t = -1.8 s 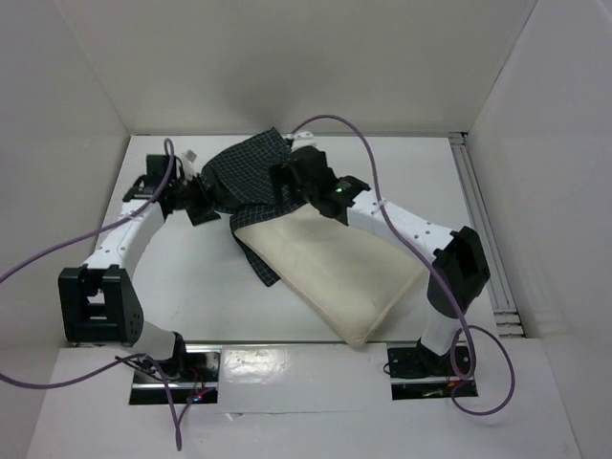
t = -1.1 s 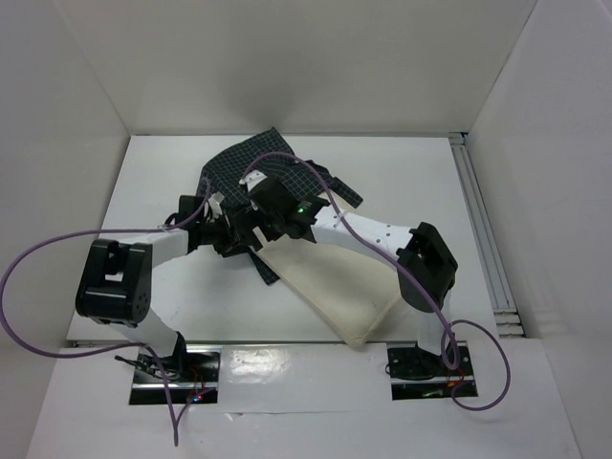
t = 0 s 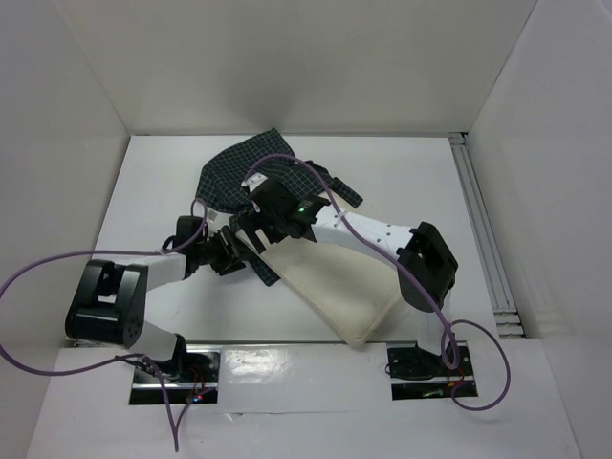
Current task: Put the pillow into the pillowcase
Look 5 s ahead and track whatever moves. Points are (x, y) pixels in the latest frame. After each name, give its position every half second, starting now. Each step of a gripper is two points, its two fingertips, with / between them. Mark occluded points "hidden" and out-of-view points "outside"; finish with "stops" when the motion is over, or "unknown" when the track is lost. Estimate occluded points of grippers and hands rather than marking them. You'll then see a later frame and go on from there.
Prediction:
cream pillow: (333, 261) (333, 261) (332, 254) (325, 247) (319, 243) (286, 250) (247, 259) (234, 262) (231, 258) (225, 252) (227, 251)
dark checked pillowcase: (264, 189) (264, 189) (264, 189) (266, 188) (276, 185) (260, 183) (237, 184) (232, 186) (234, 187) (236, 188) (241, 193)
robot's left gripper: (244, 265)/(255, 256) (253, 259)/(253, 259) (254, 260)/(254, 260) (272, 256)/(272, 256) (233, 258)/(255, 246) (249, 207)/(269, 200) (266, 214)/(294, 213) (255, 229)/(284, 232) (251, 218)/(251, 218) (251, 215)/(251, 215) (254, 213)/(254, 213)
robot's right gripper: (257, 243)/(282, 224) (257, 247)/(282, 228) (273, 229)/(273, 229) (278, 186)/(278, 186) (285, 191)/(312, 191) (350, 216)/(356, 218) (316, 207)/(335, 212) (322, 216)/(346, 223) (294, 219)/(319, 218) (279, 203)/(302, 197) (281, 223)/(281, 223)

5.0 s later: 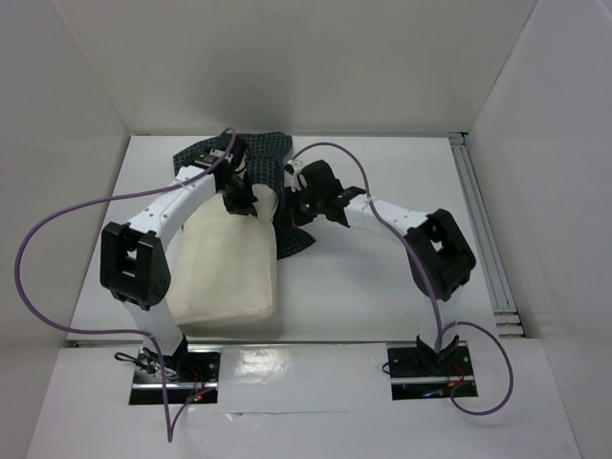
cream pillow: (227, 251) (245, 252) (262, 253) (262, 253) (277, 250) (351, 244) (351, 244) (351, 241) (339, 233) (330, 226) (342, 239)
dark checked pillowcase: (241, 193) (274, 198) (306, 202) (306, 202) (309, 200) (321, 192) (321, 192) (313, 195) (306, 200) (304, 205) (314, 207)
robot's left gripper: (254, 213)/(254, 213) (261, 206)/(261, 206) (288, 223)/(307, 220) (230, 213)/(254, 207) (207, 208)/(228, 196) (234, 234)/(254, 225) (251, 264)/(275, 257) (279, 257)/(299, 251) (294, 263)/(294, 263) (286, 262)/(286, 262) (251, 264)/(272, 260)
robot's right gripper: (281, 223)/(281, 223) (273, 250)/(273, 250) (310, 267)/(327, 262) (303, 239)/(332, 234) (324, 251)/(324, 251) (307, 196)/(339, 194) (312, 233)/(312, 233) (310, 225)/(310, 225) (300, 216)/(300, 216) (283, 203)/(283, 203) (312, 214)/(331, 211)

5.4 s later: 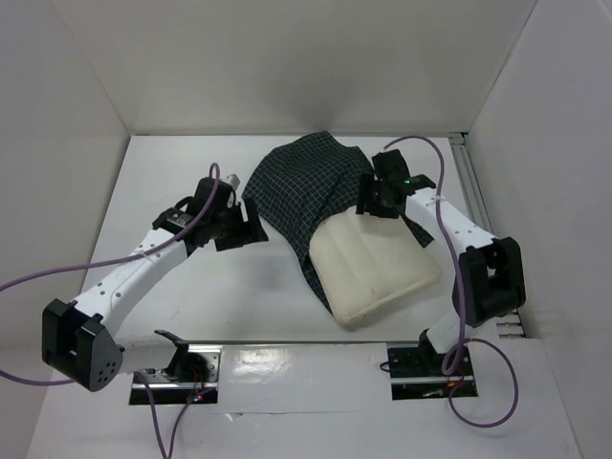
cream pillow: (356, 241) (317, 247) (228, 262) (228, 262) (227, 259) (230, 238) (247, 219) (256, 222) (270, 221) (302, 218) (303, 217)
dark checked pillowcase: (323, 207) (294, 209) (227, 214) (227, 214) (227, 214) (241, 207) (271, 207) (274, 206) (279, 204) (294, 199) (292, 200)
robot's left gripper: (243, 244)/(267, 238) (256, 234)/(278, 231) (246, 242)/(275, 240) (243, 254)/(270, 253) (256, 250)/(256, 250) (247, 223)/(247, 223) (262, 223)/(262, 223) (247, 224)/(274, 220) (194, 208)/(220, 196) (218, 253)/(242, 241) (225, 268)/(249, 255)
robot's right gripper: (360, 212)/(380, 215) (328, 227)/(337, 230) (304, 218)/(330, 220) (290, 239)/(314, 233) (295, 245)/(295, 245) (283, 254)/(283, 254) (300, 270)/(300, 270) (299, 267)/(327, 257) (290, 250)/(290, 250) (311, 220)/(343, 213) (277, 247)/(289, 240)

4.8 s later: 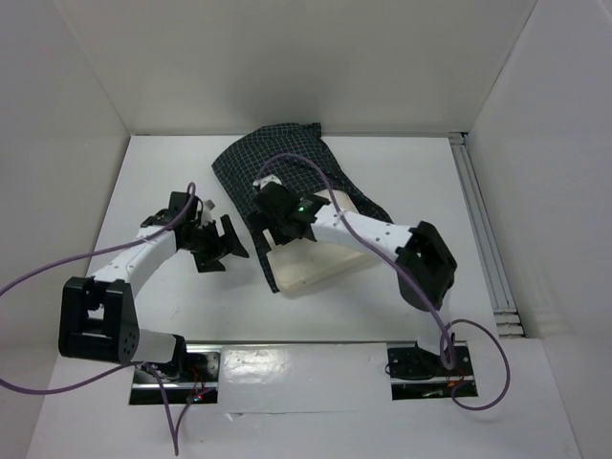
cream pillow: (302, 218) (304, 215) (305, 215) (299, 210) (284, 206) (271, 207) (274, 211) (261, 215) (237, 224) (232, 226) (232, 225)
dark checked pillowcase: (294, 199) (290, 200) (289, 202) (289, 203) (274, 205) (259, 207) (261, 209) (252, 212) (235, 218) stops
robot's left gripper: (225, 268)/(247, 255) (239, 273)/(260, 261) (261, 262)/(270, 257) (268, 251)/(268, 251) (269, 251)/(269, 251) (255, 267)/(258, 266) (229, 254)/(254, 245) (237, 243)/(262, 234) (243, 247)/(273, 243) (256, 241)/(285, 242) (266, 237)/(266, 237)
robot's right gripper: (268, 243)/(296, 229) (287, 235)/(287, 235) (285, 231)/(285, 231) (279, 224)/(279, 224) (276, 190)/(276, 190) (255, 224)/(273, 218) (331, 211)/(354, 212) (324, 226)/(324, 226) (313, 225)/(336, 225) (319, 228)/(343, 229) (301, 239)/(325, 238)

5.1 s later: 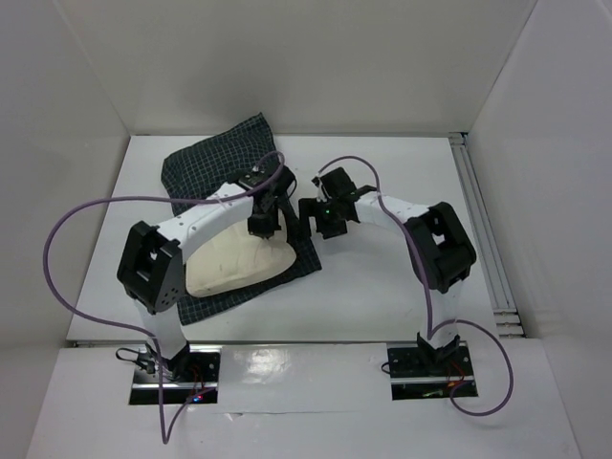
cream pillow: (231, 225) (231, 222) (246, 213) (260, 208) (268, 208) (270, 209) (290, 211) (296, 211) stops
dark checked pillowcase: (232, 218) (237, 216) (252, 215) (265, 214) (272, 212) (273, 212) (289, 210) (295, 209) (294, 210) (294, 214) (294, 216)
robot's left gripper: (265, 236)/(265, 236) (261, 228)/(261, 228) (267, 223)/(267, 223) (282, 224)/(282, 224) (267, 223)/(298, 222) (178, 226)/(208, 210) (201, 248)/(228, 232) (231, 273)/(254, 260) (234, 274)/(258, 262) (240, 278)/(263, 267) (257, 278)/(276, 270)
robot's right gripper: (299, 239)/(322, 238) (293, 234)/(293, 234) (302, 257)/(302, 257) (321, 260)/(321, 260) (330, 238)/(356, 235) (232, 245)/(261, 231) (290, 244)/(290, 244) (297, 246)/(327, 236) (271, 245)/(299, 232) (288, 240)/(288, 240) (281, 232)/(281, 232)

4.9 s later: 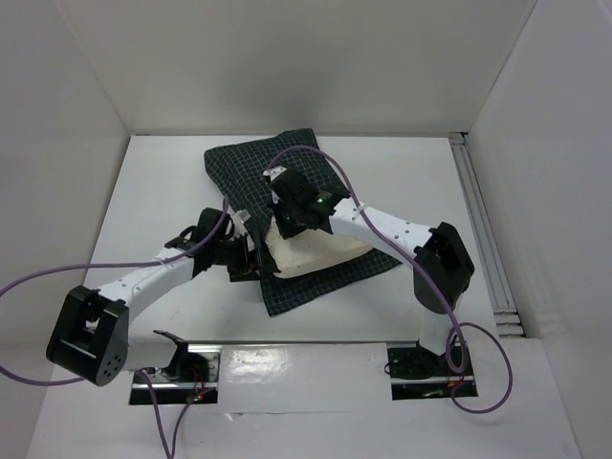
cream pillow: (298, 210) (300, 210) (301, 205) (301, 204) (293, 198) (285, 205) (280, 210) (280, 210) (278, 209) (276, 208) (272, 223)
dark checked pillowcase: (294, 216) (294, 216) (296, 215) (296, 215) (292, 212) (284, 214) (279, 216) (279, 216) (280, 216) (280, 216) (276, 228)
robot's left gripper: (259, 277)/(279, 269) (254, 277)/(273, 270) (249, 283)/(269, 276) (264, 280)/(279, 275) (273, 276)/(273, 276) (269, 273)/(269, 273) (250, 264)/(271, 262) (252, 203)/(277, 205) (265, 199)/(285, 205) (279, 212)/(279, 212) (287, 215)/(287, 215)
robot's right gripper: (281, 232)/(281, 232) (283, 229)/(283, 229) (288, 220)/(288, 220) (286, 221)/(286, 221) (277, 217)/(277, 217) (271, 204)/(271, 204) (302, 219)/(330, 215) (344, 233)/(368, 242) (329, 231)/(350, 242) (325, 241)/(328, 243) (335, 229)/(335, 229)

